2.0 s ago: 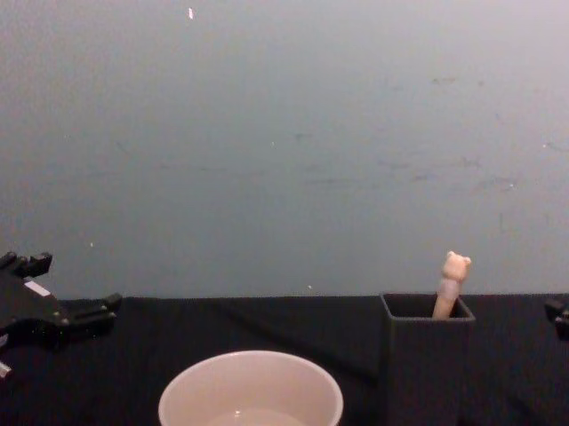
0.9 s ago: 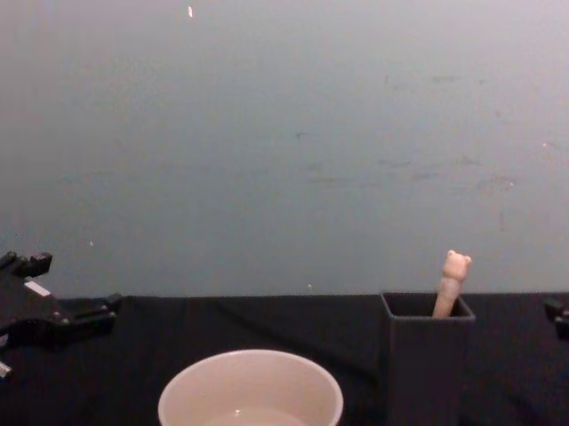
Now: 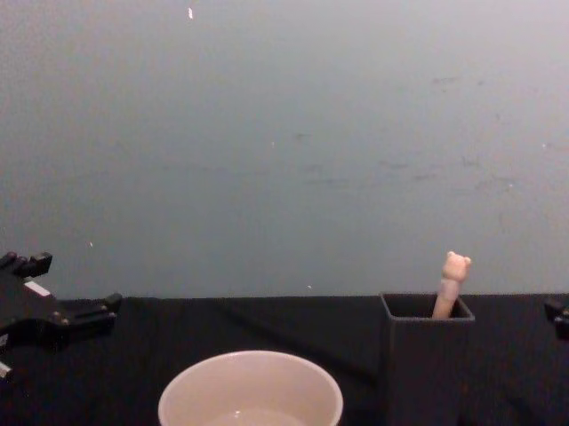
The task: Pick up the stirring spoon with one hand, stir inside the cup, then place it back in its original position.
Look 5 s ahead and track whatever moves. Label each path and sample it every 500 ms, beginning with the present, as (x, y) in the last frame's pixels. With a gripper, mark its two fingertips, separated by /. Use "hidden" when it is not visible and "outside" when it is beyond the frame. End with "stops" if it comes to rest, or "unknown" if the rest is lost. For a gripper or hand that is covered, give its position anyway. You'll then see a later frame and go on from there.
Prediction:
spoon with bear-shaped handle: (437, 339) (437, 339) (437, 339) (437, 339) (437, 339) (437, 339) (437, 339) (436, 339) (436, 329) (436, 281) (430, 231)
robot's right gripper: (555, 309)/outside (556, 308)/outside (529, 284)/outside (483, 294)/(530, 274) (436, 282)/(483, 266) (418, 280)/(465, 263) (422, 277)/(461, 263) (436, 272)/(452, 266) (440, 271)/(451, 267) (445, 203)/(457, 198) (461, 143)/(472, 138)

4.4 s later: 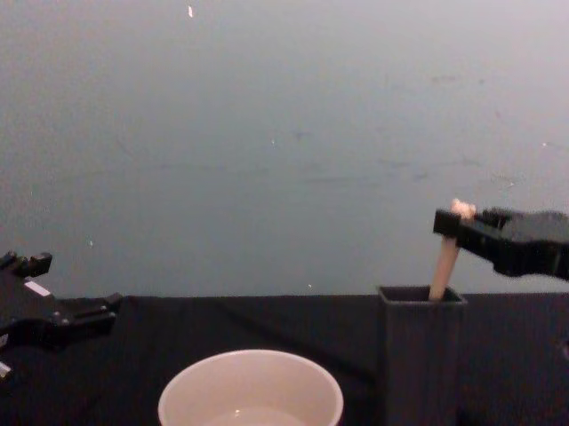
spoon with bear-shaped handle: (437, 291) (431, 241) (426, 191) (390, 204) (333, 259) (276, 313) (266, 330) (270, 341) (297, 343) (277, 365) (253, 353)
robot's right gripper: (444, 221)/(455, 216) (456, 155)/(468, 150) (462, 101)/(473, 97) (387, 98)/(399, 94) (312, 177)/(323, 169) (270, 242)/(281, 230) (252, 266)/(263, 253) (252, 273)/(263, 260) (286, 276)/(297, 262) (262, 299)/(273, 282) (246, 276)/(258, 262)

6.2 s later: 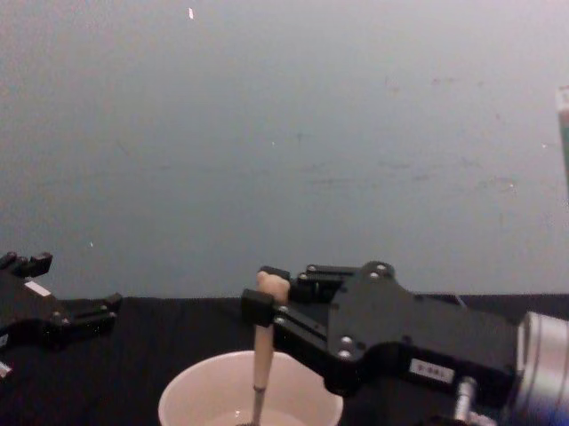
spoon with bear-shaped handle: (261, 375) (255, 344) (281, 339) (290, 369) (245, 367) (269, 336) (288, 349) (273, 368) (248, 361) (265, 340) (293, 269)
robot's right gripper: (253, 300)/(265, 284) (244, 275)/(256, 261) (269, 269)/(281, 256) (281, 293)/(293, 278) (235, 293)/(247, 278) (258, 267)/(271, 255) (284, 275)/(296, 262) (263, 309)/(275, 294) (231, 281)/(244, 267) (257, 267)/(270, 255) (267, 228)/(280, 217)

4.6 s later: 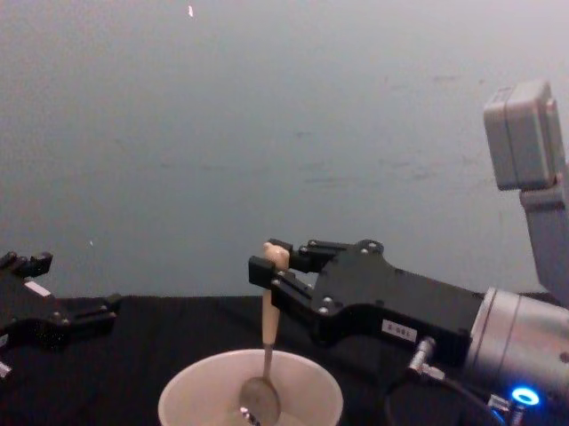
spoon with bear-shaped handle: (269, 335) (299, 253) (350, 182) (421, 160) (456, 183) (456, 207) (443, 251) (432, 300) (426, 334) (426, 342) (430, 341)
robot's right gripper: (258, 266)/(271, 254) (277, 202)/(290, 191) (356, 95)/(368, 85) (437, 77)/(449, 67) (469, 106)/(479, 97) (463, 128)/(473, 118) (445, 173)/(455, 165) (426, 233)/(436, 226) (419, 263)/(428, 256) (418, 274)/(428, 266) (410, 278)/(430, 261)

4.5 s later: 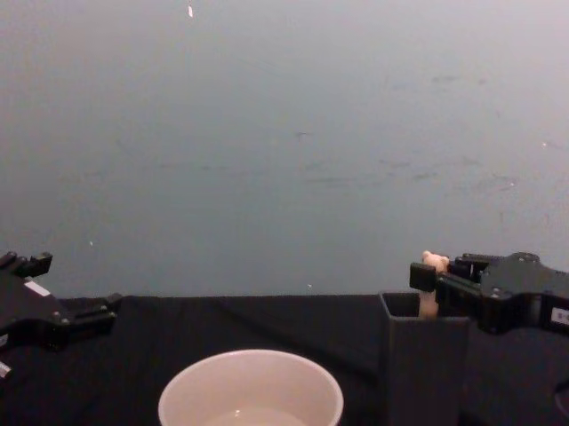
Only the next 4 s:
spoon with bear-shaped handle: (426, 342) (430, 341) (434, 340) stops
robot's right gripper: (418, 274)/(428, 266) (410, 278)/(430, 261) (401, 285)/(440, 254) (421, 201)/(468, 175) (495, 204)/(559, 192) (473, 305)/(533, 288) stops

